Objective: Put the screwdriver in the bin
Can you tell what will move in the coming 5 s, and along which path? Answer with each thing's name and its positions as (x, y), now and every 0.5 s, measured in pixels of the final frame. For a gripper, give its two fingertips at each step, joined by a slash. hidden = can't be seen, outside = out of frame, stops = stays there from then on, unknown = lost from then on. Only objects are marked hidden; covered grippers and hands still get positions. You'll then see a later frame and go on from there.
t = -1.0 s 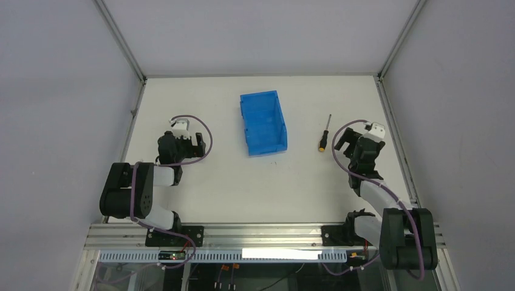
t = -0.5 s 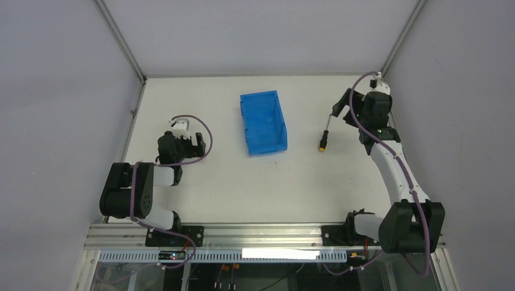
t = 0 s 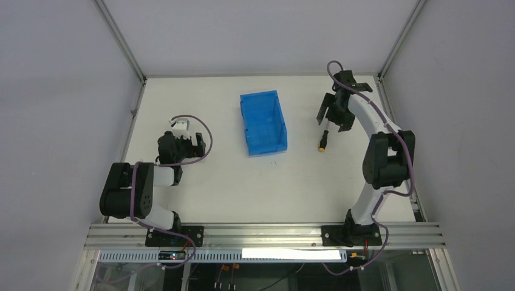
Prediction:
black and yellow screwdriver: (325, 134) (325, 134) (324, 134) (326, 129) (331, 113) (336, 100) (337, 93) (322, 92) (295, 97) (272, 102) (264, 105)
right gripper: (319, 124)/(339, 132) (315, 139)/(332, 144) (320, 140)/(326, 141) (322, 135)/(327, 136) (327, 120)/(334, 120) (333, 108)/(339, 108) (335, 102)/(341, 102) (320, 101)/(326, 101) (293, 106)/(300, 105) (270, 111)/(277, 110) (263, 114)/(269, 113)

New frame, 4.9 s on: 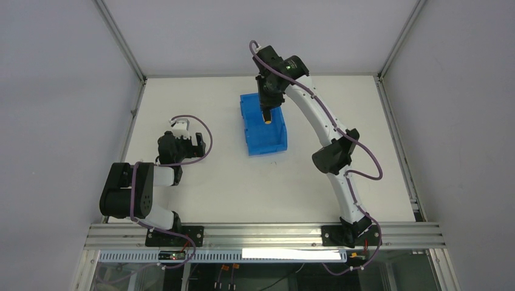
black and yellow screwdriver: (265, 104) (262, 115) (262, 122) (263, 126) stops
right gripper: (263, 113)/(270, 112) (261, 123)/(267, 122) (260, 130)/(267, 129) (261, 134)/(268, 132) (262, 135)/(269, 134) (262, 136)/(269, 134) (256, 136)/(274, 134) (253, 121)/(275, 118) (269, 112)/(287, 110) (310, 126)/(325, 129) (322, 139)/(335, 143)

